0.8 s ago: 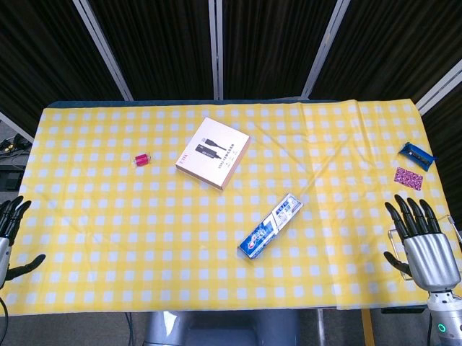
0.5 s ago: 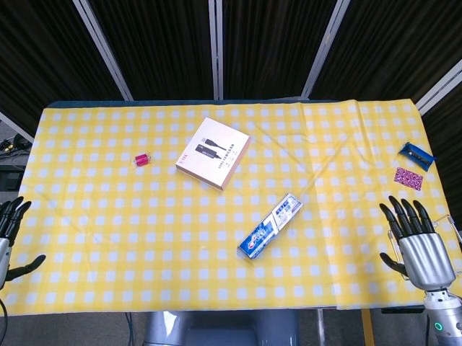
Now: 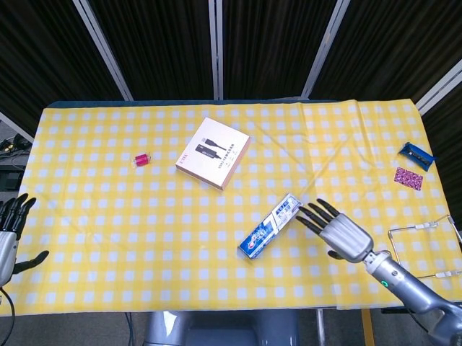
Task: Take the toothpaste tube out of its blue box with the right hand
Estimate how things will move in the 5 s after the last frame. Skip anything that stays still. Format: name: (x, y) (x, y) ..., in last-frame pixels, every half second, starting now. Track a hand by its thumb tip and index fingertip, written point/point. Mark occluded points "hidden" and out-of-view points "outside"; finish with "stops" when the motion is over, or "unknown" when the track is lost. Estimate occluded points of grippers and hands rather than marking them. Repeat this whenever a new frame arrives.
blue toothpaste box: (270, 226) (270, 226) (271, 227) (274, 228) (265, 200) (274, 182) (282, 172) (289, 167) (309, 133) (300, 187) (295, 230)
blue and white toothpaste tube: hidden hidden hidden hidden hidden hidden hidden (280, 181) (279, 180) (265, 169) (260, 164)
right robot hand: (328, 253)/(297, 217) (298, 246)/(270, 222) (274, 240)/(251, 225) (274, 239)/(256, 220) (262, 213)/(259, 182) (270, 195)/(279, 163) (276, 184)/(294, 152) (280, 179)/(304, 148) (295, 150)/(327, 118) (297, 201)/(293, 175) (300, 233)/(277, 199)

